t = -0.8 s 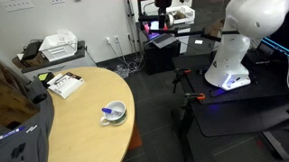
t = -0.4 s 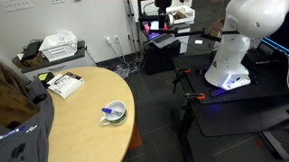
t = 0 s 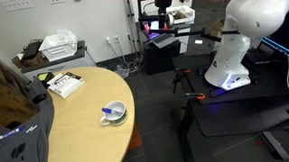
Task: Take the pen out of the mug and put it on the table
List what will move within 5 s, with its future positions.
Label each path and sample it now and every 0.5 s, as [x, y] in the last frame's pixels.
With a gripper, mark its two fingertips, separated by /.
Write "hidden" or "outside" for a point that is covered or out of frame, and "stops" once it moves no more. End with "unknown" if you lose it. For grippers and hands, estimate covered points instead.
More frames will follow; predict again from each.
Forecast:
blue-capped marker pen: [112, 112] [112, 112] [112, 112] [112, 112] [112, 112] [112, 112] [112, 112] [112, 111] [110, 110] [106, 105] [101, 98]
gripper: [160, 25]/[160, 33] [155, 34]/[158, 45] [137, 56]/[142, 69] [128, 80]/[132, 93] [118, 95]/[120, 108] [112, 102]/[113, 115] [113, 107]/[113, 113] [113, 108]/[113, 114] [111, 110]/[111, 113] [113, 101]/[114, 104] [110, 97]/[112, 100]

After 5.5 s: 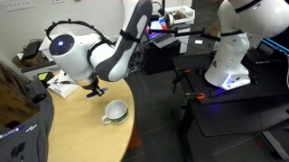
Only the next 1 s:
blue-capped marker pen: [97, 92] [95, 96] [94, 99]
gripper: [96, 92]/[99, 95] [95, 92]/[97, 94] [86, 93]/[91, 99]

